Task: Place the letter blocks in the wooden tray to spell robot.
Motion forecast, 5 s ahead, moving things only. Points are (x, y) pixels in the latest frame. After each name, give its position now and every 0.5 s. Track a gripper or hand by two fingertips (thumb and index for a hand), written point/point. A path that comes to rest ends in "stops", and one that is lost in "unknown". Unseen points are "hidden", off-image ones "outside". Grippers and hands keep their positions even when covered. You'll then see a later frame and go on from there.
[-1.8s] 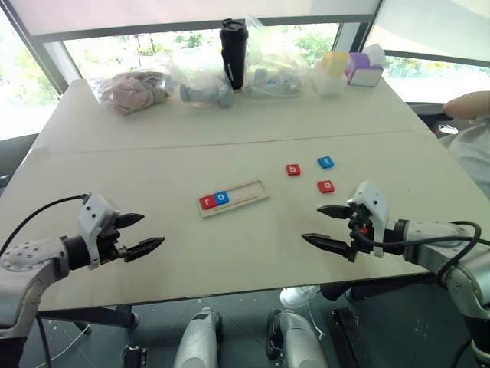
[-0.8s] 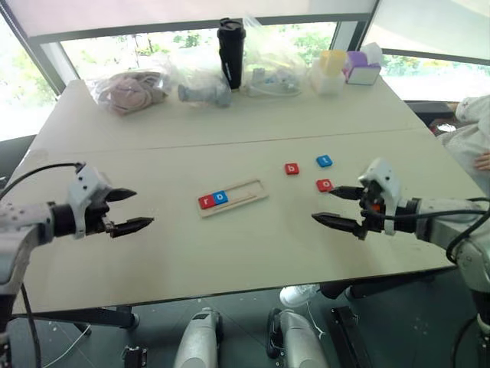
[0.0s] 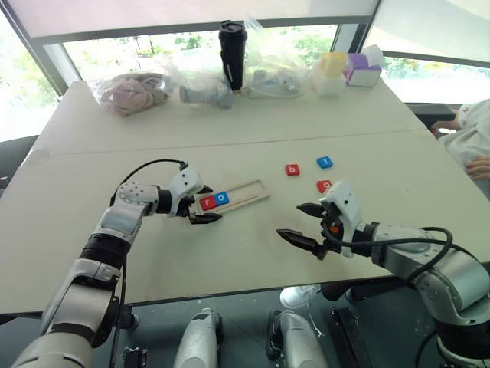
wooden tray: (233, 199) (232, 210) (232, 219) (232, 224) (228, 225) (224, 224) (225, 224) stops
red letter r block: (208, 202) (206, 210) (205, 217) (204, 222) (201, 224) (196, 223) (198, 223) stops
blue letter o block: (221, 199) (222, 208) (223, 217) (222, 221) (219, 222) (214, 222) (215, 221) stops
red letter b block: (292, 169) (292, 169) (292, 169) (290, 169) (287, 168) (281, 167) (297, 173) (301, 199) (299, 218) (296, 219) (297, 222)
blue letter t block: (325, 162) (325, 162) (324, 162) (323, 161) hidden (314, 159) (316, 159) stops
black smartphone: hidden (443, 69) (461, 101) (470, 122) (462, 119) (452, 116) (455, 118) (457, 117) (460, 118) (458, 117) (463, 118)
left gripper: (213, 191)/(222, 216) (213, 199)/(217, 225) (214, 206)/(213, 236) (199, 201)/(201, 232) (183, 192)/(194, 220) (175, 186)/(194, 212) (196, 194)/(211, 223) (202, 195)/(212, 227) (198, 196)/(208, 228) (195, 203)/(204, 237) (195, 212)/(204, 247)
right gripper: (296, 206)/(276, 230) (310, 204)/(290, 228) (319, 205)/(298, 229) (324, 193)/(301, 212) (307, 171)/(285, 180) (289, 164)/(273, 167) (304, 170)/(290, 173) (308, 197)/(294, 199) (320, 197)/(297, 210) (315, 203)/(305, 231) (300, 212)/(298, 234)
human hand on the left: (435, 124)/(433, 133) (444, 95)/(433, 89) (460, 107)/(457, 115) (464, 123)/(468, 143) (457, 120)/(461, 141) (448, 117)/(452, 137) (451, 119)/(456, 139) (453, 118)/(458, 139) (456, 118)/(461, 140) (453, 118)/(459, 138) (458, 119)/(464, 140)
human hand on the right: (476, 159)/(465, 165) (477, 159)/(466, 165) (475, 161)/(463, 167) (473, 162)/(460, 167) (469, 159)/(457, 163) (461, 155)/(449, 159) (465, 157)/(454, 161) (467, 157)/(456, 162) (468, 156)/(457, 161) (466, 154)/(454, 159) (468, 157)/(457, 161)

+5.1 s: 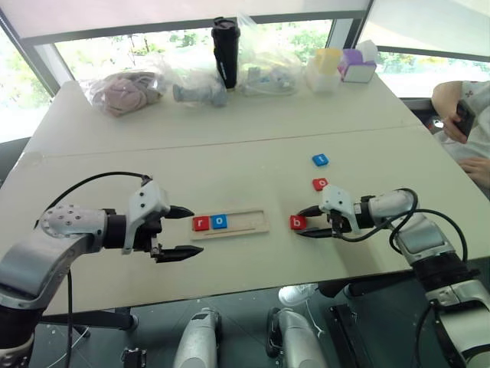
red letter b block: (298, 222) (259, 211) (238, 217) (233, 217) stops
red letter o block: (320, 184) hidden hidden hidden hidden (315, 182) (318, 183) (318, 182) (304, 204) (301, 208) (299, 213)
black smartphone: (465, 118) (464, 117) (462, 115) (462, 117) (468, 122) (463, 129) (468, 136) (468, 136) (469, 136) (464, 143) (459, 150)
left gripper: (194, 214)/(204, 249) (186, 215)/(195, 249) (185, 215)/(195, 248) (187, 214)/(198, 246) (188, 212)/(200, 245) (194, 206)/(205, 240) (197, 207)/(208, 239) (196, 208)/(208, 241) (196, 208)/(207, 240) stops
right gripper: (298, 213)/(296, 232) (260, 203)/(259, 220) (239, 209)/(239, 225) (232, 207)/(233, 227) (234, 192)/(234, 223) (301, 175)/(282, 189) (322, 177)/(299, 182) (323, 179)/(309, 182) (310, 200)/(294, 201) (305, 201)/(292, 211) (300, 202)/(289, 222)
human hand on the left: (459, 119)/(465, 140) (459, 119)/(464, 140) (457, 118)/(462, 138) (457, 119)/(462, 140) (463, 123)/(466, 140) (457, 133)/(460, 147) (460, 140)/(463, 154) (460, 140)/(463, 154) (461, 140)/(462, 154) (457, 137)/(455, 150) (454, 134)/(447, 145)
human hand on the right: (469, 158)/(458, 162) (469, 159)/(458, 163) (468, 158)/(457, 162) (467, 156)/(455, 160) (471, 139)/(462, 145) (476, 138)/(456, 142) (485, 142)/(460, 144) (484, 141)/(459, 144) (484, 142)/(459, 146) (480, 148)/(460, 154) (476, 154)/(462, 162)

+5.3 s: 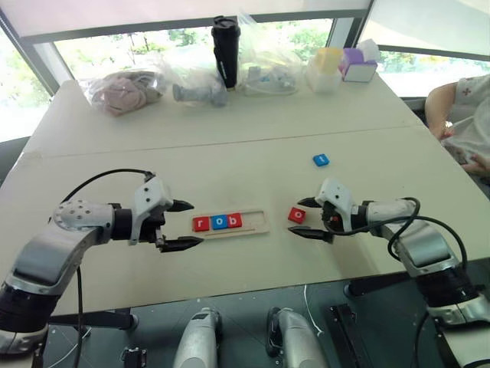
red letter o block: (297, 215) (280, 215) (260, 215) (249, 219) (249, 218) (249, 217) (248, 217) (247, 217) (247, 216) stops
left gripper: (194, 207)/(204, 239) (196, 209)/(207, 242) (199, 211)/(209, 245) (202, 213)/(212, 246) (202, 213)/(213, 247) (202, 213)/(213, 246) stops
right gripper: (297, 202)/(288, 228) (281, 205)/(275, 227) (260, 206)/(258, 224) (250, 207)/(251, 227) (249, 197)/(249, 225) (247, 190)/(247, 222) (244, 188)/(246, 220) (247, 196)/(248, 229) (246, 192)/(245, 225) (276, 172)/(266, 194) (325, 146)/(304, 155)

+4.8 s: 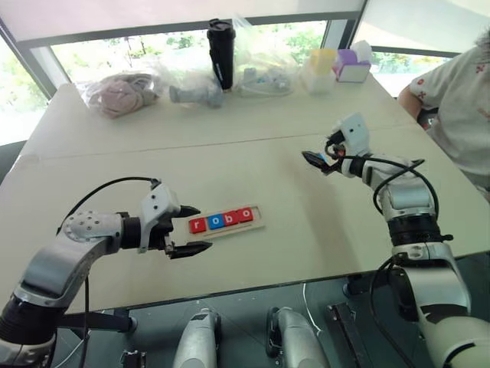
blue letter t block: (317, 159) (313, 158) (312, 157) (326, 167) (302, 205) (302, 209) (299, 209) (301, 209) (290, 200) (259, 212) (254, 209)
left gripper: (201, 212)/(213, 244) (201, 209)/(212, 241) (200, 211)/(211, 242) (199, 210)/(210, 243) (204, 209)/(213, 244) (205, 212)/(214, 245) (203, 212)/(211, 246) (197, 212)/(205, 246) (193, 214)/(201, 249) (172, 200)/(183, 233) (172, 206)/(186, 238)
right gripper: (328, 144)/(302, 152) (321, 149)/(307, 161) (314, 149)/(305, 160) (331, 162)/(318, 170) (309, 205)/(295, 207) (303, 195)/(283, 208) (312, 200)/(299, 224) (305, 203)/(299, 218) (294, 193)/(289, 208) (260, 203)/(260, 220) (254, 200)/(256, 217)

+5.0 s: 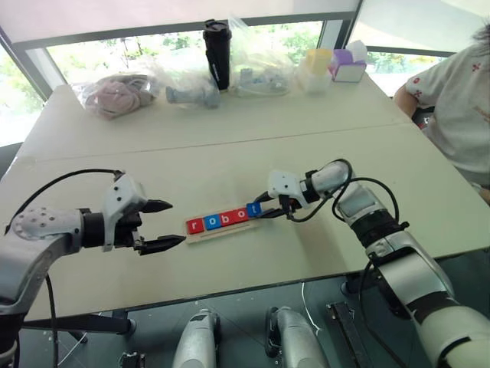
left gripper: (172, 206)/(186, 238) (175, 205)/(189, 238) (177, 206)/(191, 237) (179, 206)/(193, 236) (179, 206)/(193, 237) (180, 206)/(194, 236) (180, 205)/(194, 236) stops
right gripper: (254, 200)/(256, 217) (252, 203)/(253, 220) (255, 206)/(257, 223) (255, 204)/(257, 225) (254, 199)/(255, 224) (257, 192)/(256, 219) (259, 185)/(257, 214) (263, 180)/(259, 210) (261, 183)/(257, 214) (266, 178)/(260, 207) (262, 185)/(256, 215)

